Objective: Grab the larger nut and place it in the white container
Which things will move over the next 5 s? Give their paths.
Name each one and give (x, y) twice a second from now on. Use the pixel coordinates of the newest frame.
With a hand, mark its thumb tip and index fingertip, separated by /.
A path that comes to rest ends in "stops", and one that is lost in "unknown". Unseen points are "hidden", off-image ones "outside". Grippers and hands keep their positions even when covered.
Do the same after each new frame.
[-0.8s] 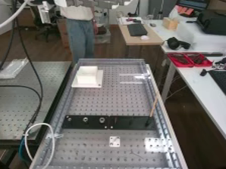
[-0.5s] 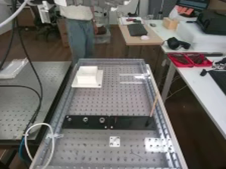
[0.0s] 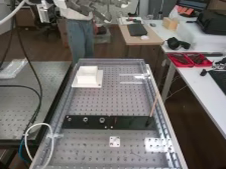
five-fingered robot hand: outside (88, 47)/(110, 46) (81, 79)/(97, 81) (77, 101)/(89, 103) (77, 112)/(86, 114) (79, 117)/(86, 120) (81, 119)/(86, 122) (82, 119)/(87, 124) stops
human hand, in black glove on the left: outside outside (78, 12)/(82, 14) (79, 16)/(82, 17) (80, 20)/(83, 22) (80, 22)/(83, 24) (81, 23)/(84, 25) stops

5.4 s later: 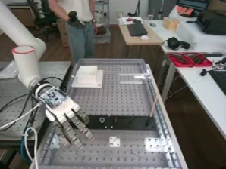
five-fingered robot hand: (83, 119)/(87, 123) (83, 119)/(87, 122) (83, 119)/(86, 122) (84, 115)/(88, 118) (92, 90)/(97, 91) (100, 65)/(107, 64) (100, 62)/(107, 60) (96, 66)/(105, 65) (95, 58)/(109, 57) (97, 41)/(117, 38) (104, 31)/(127, 24)
human hand, in black glove on the left: (81, 25)/(85, 26) (82, 25)/(85, 26) (82, 25)/(85, 27) (83, 22)/(87, 24) (86, 14)/(90, 14) (86, 8)/(90, 8) (84, 11)/(88, 11) (83, 13)/(87, 13) outside outside outside
human hand, bare on the right: (94, 32)/(95, 34) (94, 32)/(95, 34) (94, 32)/(95, 34) (94, 32)/(95, 34) (94, 32)/(95, 35) (93, 32)/(94, 35) (92, 32)/(93, 35) (92, 32)/(93, 35) (96, 32)/(98, 35) (107, 30)/(111, 33) (126, 23)/(132, 26)

